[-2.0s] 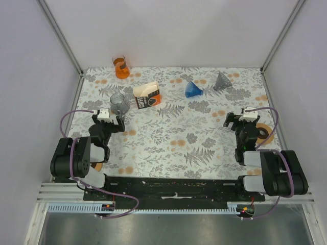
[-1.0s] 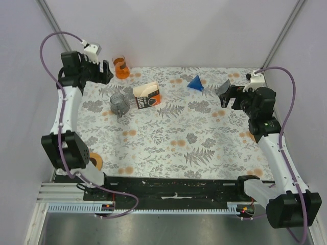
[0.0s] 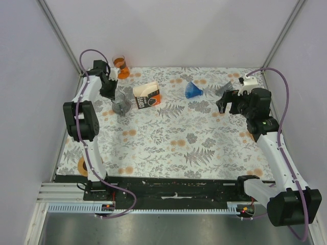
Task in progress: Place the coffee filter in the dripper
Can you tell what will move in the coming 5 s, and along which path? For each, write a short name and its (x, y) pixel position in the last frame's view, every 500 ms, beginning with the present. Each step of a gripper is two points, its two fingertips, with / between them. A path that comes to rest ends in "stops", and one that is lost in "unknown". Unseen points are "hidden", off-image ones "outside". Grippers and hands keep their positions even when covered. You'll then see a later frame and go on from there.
glass coffee server: (121, 104) (120, 101) (137, 112) (155, 124) (170, 134) stops
wooden ring holder: (91, 163) (91, 163) (91, 163) (91, 163) (91, 163) (91, 163) (91, 163) (91, 163) (91, 162) (95, 124) (135, 100)
grey glass dripper cone: (225, 90) (224, 85) (224, 87) (225, 89) (225, 91) (225, 90) (224, 87) (223, 85) (223, 86) (215, 91) (226, 90)
robot's left gripper: (114, 99)/(114, 99) (114, 95)/(114, 95) (167, 123)/(167, 123) (171, 125)/(171, 125) (172, 119)/(172, 132) (113, 100)/(124, 111) (78, 159)/(86, 161) (81, 160)/(88, 161) (85, 163)/(85, 163) (92, 119)/(92, 119) (136, 98)/(136, 98)
robot's right gripper: (217, 102)/(233, 100) (218, 101)/(234, 99) (222, 95)/(240, 95) (222, 92)/(239, 93) (233, 99)/(250, 102) (228, 98)/(245, 100) (223, 95)/(239, 98) (222, 96)/(237, 98) (221, 95)/(236, 98) (200, 98)/(215, 92) (156, 113)/(165, 94)

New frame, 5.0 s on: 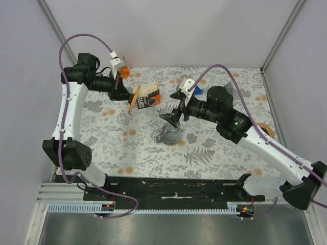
wooden ring holder: (134, 100) (141, 102) (138, 104) (140, 107) (166, 105) (169, 122) (171, 128) stops
robot's left gripper: (133, 98)/(133, 98) (141, 101)/(141, 101) (140, 104)/(140, 104) (135, 100)/(140, 106) (126, 100)/(134, 105) (124, 101)/(132, 107) (124, 101)/(132, 107) (124, 102)/(132, 107) (124, 103)/(132, 108) stops
robot's right gripper: (161, 114)/(170, 96) (142, 106)/(148, 91) (141, 99)/(143, 93) (144, 102)/(148, 95) (172, 103)/(177, 99) (175, 123)/(180, 119) (175, 126)/(179, 121) (171, 121)/(181, 111) (218, 75)/(234, 75) (221, 79)/(231, 84) (223, 88)/(223, 88)

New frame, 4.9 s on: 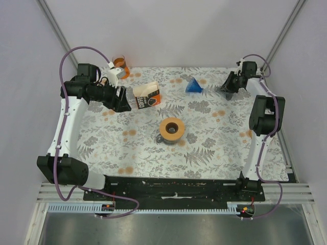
grey glass dripper cone: (226, 90) (209, 87) (188, 93) (169, 107) (165, 109) (163, 109) (163, 111) (166, 116) (169, 122) (170, 124) (170, 124)
robot's left gripper: (122, 104)/(131, 109) (122, 103)/(131, 108) (127, 90)/(138, 96) (153, 95)/(163, 104) (161, 106)/(161, 106) (157, 107)/(157, 107) (158, 107)/(158, 107) (161, 116)/(161, 116) (163, 121)/(163, 121) (164, 124)/(164, 124) (164, 124)/(164, 124)
robot's right gripper: (221, 90)/(222, 90) (230, 75)/(230, 75) (189, 103)/(189, 103) (170, 116)/(170, 116) (169, 118)/(168, 114) (170, 111)/(179, 93) (169, 107)/(172, 105) (174, 113)/(174, 113) (176, 118)/(176, 118) (177, 121)/(177, 121) (177, 122)/(177, 122)

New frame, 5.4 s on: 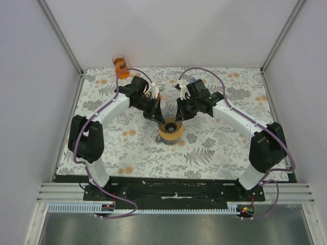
robot's left gripper: (164, 125)/(164, 125) (164, 124)/(164, 124) (165, 126)/(168, 127) (161, 111)/(168, 113) (135, 80)/(143, 84) (146, 88)/(149, 91) (146, 88)/(152, 94) (153, 94)/(153, 94) (151, 87)/(151, 87) (154, 81)/(158, 85) (153, 83)/(159, 90)
robot's right gripper: (177, 122)/(177, 122) (176, 122)/(176, 122) (178, 124)/(182, 122) (178, 120)/(186, 115) (184, 109)/(193, 104) (185, 111)/(194, 105) (185, 112)/(194, 106) (184, 116)/(192, 110) (184, 117)/(192, 111) stops

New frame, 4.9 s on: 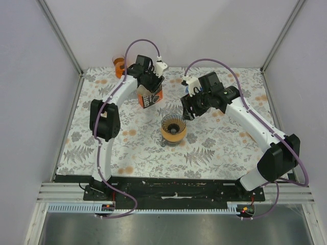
white paper coffee filter: (149, 89) (151, 88) (152, 86) (152, 85) (152, 86) (154, 86) (153, 84) (152, 80) (153, 80) (156, 96) (161, 103)
robot's left gripper: (153, 85)/(158, 90) (155, 86)/(159, 90) (157, 90)/(157, 90) (156, 83)/(156, 83) (156, 85)/(161, 90) (159, 90)/(159, 90) (156, 79)/(156, 79) (154, 74)/(154, 74) (155, 77)/(155, 77) (159, 96)/(159, 96) (165, 103)/(165, 103)
robot's right gripper: (183, 118)/(191, 112) (182, 119)/(190, 113) (182, 119)/(190, 113) (182, 120)/(190, 114) (182, 121)/(190, 115) (182, 122)/(189, 116) (181, 123)/(188, 117) (181, 122)/(188, 116) (182, 113)/(188, 104) (166, 122)/(166, 108) (170, 120)/(172, 103)

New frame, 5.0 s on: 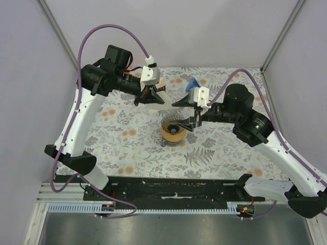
white paper coffee filter: (161, 103) (162, 105) (162, 105) (161, 105) (163, 106) (168, 105) (172, 117) (174, 124) stops
robot's left gripper: (164, 102)/(164, 102) (166, 104)/(166, 104) (166, 104)/(166, 104) (166, 104)/(166, 104) (167, 105)/(167, 105) (166, 101)/(165, 112) (160, 104)/(159, 113) (169, 122)/(168, 125) (167, 118)/(167, 118) stops
robot's right gripper: (169, 121)/(171, 105) (166, 115)/(169, 99) (167, 110)/(170, 96) (166, 109)/(168, 102) (164, 102)/(164, 100) (171, 99)/(171, 99) (178, 115)/(178, 115) (179, 120)/(179, 120) stops

